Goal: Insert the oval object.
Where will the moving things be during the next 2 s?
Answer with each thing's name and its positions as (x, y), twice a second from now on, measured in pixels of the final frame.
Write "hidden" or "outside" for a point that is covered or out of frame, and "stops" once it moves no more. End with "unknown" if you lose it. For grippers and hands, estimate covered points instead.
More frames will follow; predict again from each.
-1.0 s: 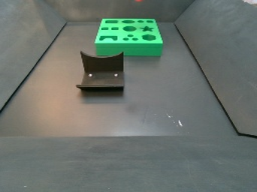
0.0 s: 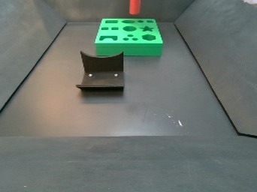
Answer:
red oval peg: (135, 7) (133, 8) (133, 10) (131, 11) (130, 11)

